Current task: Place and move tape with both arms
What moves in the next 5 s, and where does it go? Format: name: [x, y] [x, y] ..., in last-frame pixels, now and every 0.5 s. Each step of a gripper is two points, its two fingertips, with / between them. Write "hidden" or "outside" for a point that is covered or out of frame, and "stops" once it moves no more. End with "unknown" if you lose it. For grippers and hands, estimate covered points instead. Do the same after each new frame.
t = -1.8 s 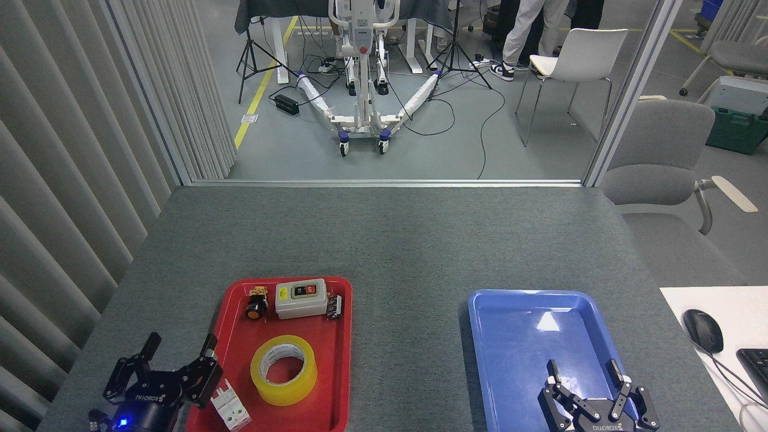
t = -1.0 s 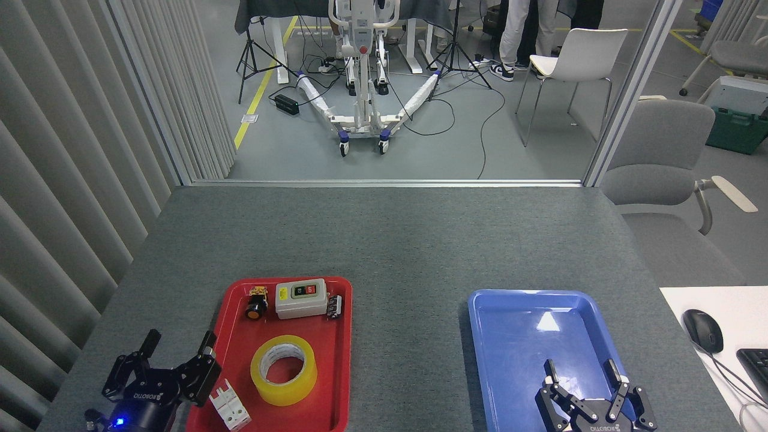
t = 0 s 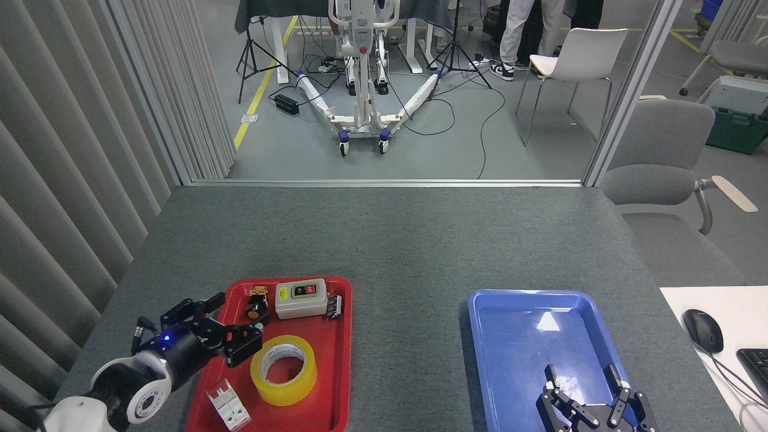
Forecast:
yellow tape roll: [283, 370] [283, 370] [283, 370] [283, 370] [283, 370] [286, 371] [346, 322] [401, 328] [428, 344] [437, 343] [452, 354]
robot's left gripper: [230, 297]/[269, 316] [239, 319]/[276, 340] [244, 338]/[281, 357] [242, 348]/[280, 365] [256, 361]/[274, 369] [270, 364]/[270, 364] [322, 292]/[322, 292] [406, 319]/[406, 319] [423, 323]/[423, 323] [432, 326]/[432, 326] [449, 334]/[449, 334]
robot's right gripper: [604, 365]/[549, 367] [610, 364]/[554, 365] [610, 365]/[554, 366] [610, 364]/[555, 366] [609, 366]/[554, 367] [610, 366]/[554, 367] [611, 364]/[555, 366] [610, 365]/[555, 366] [603, 364]/[548, 369] [535, 365]/[490, 396] [491, 375]/[457, 422]

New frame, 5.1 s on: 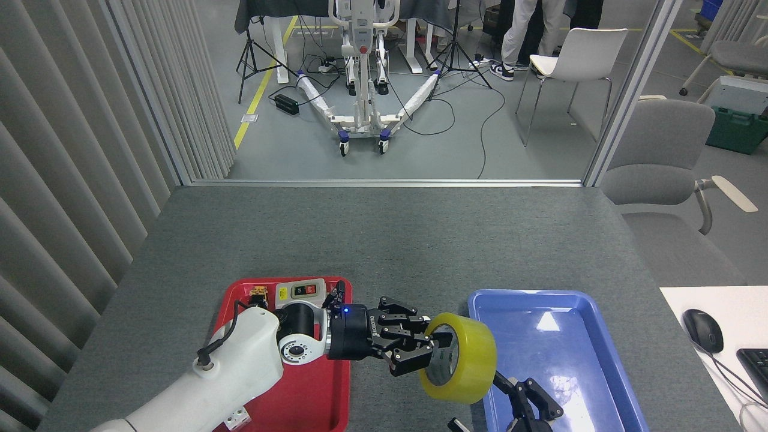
yellow tape roll: [457, 358] [463, 366] [492, 380] [544, 383] [620, 368] [617, 368] [585, 364] [561, 372] [543, 366] stops
robot's left gripper: [452, 336]/[452, 336] [460, 342]/[460, 342] [457, 321]/[470, 367] [405, 273]/[426, 304] [242, 301]/[285, 315] [220, 313]/[270, 323] [219, 313]/[268, 323] [225, 312]/[273, 326] [230, 313]/[277, 328] [221, 311]/[271, 325] [183, 324]/[237, 326]
robot's right gripper: [484, 374]/[451, 421] [448, 393]/[437, 410] [443, 407]/[443, 407] [514, 395]/[514, 395] [587, 369]/[587, 369] [590, 378]/[590, 378] [555, 362]/[555, 362] [539, 369]/[530, 370] [560, 366]/[518, 370] [590, 312]/[544, 315] [621, 332]/[569, 334]

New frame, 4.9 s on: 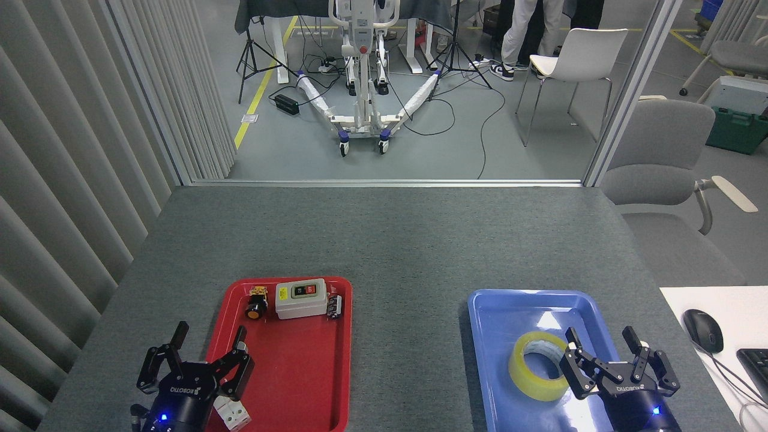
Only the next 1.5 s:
robot's left gripper: [190, 320]/[244, 324] [167, 330]/[221, 330] [159, 336]/[213, 338] [173, 337]/[226, 341]
robot's right gripper: [621, 329]/[569, 331] [619, 341]/[567, 342] [611, 350]/[558, 350] [607, 350]/[554, 350]

